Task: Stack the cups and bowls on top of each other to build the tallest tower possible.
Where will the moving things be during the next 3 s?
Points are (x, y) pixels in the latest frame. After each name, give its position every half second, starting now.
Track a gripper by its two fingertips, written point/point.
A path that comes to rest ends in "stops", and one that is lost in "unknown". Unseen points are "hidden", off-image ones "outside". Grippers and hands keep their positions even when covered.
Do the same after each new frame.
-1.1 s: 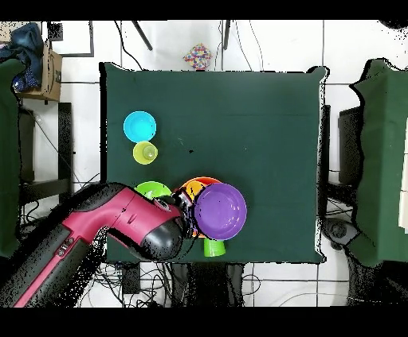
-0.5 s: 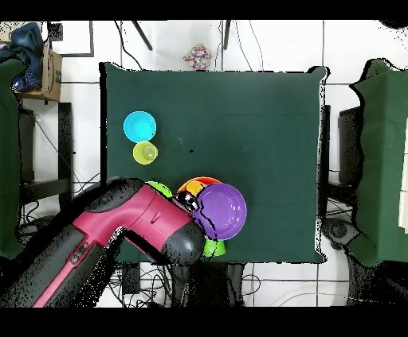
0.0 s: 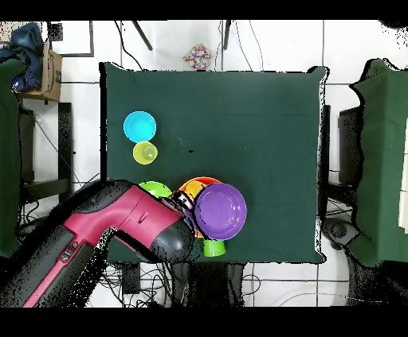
gripper: (166, 203)/(178, 194) (167, 198)/(178, 190) (164, 193)/(175, 185) (166, 191)/(176, 183) (168, 190)/(177, 183) stops

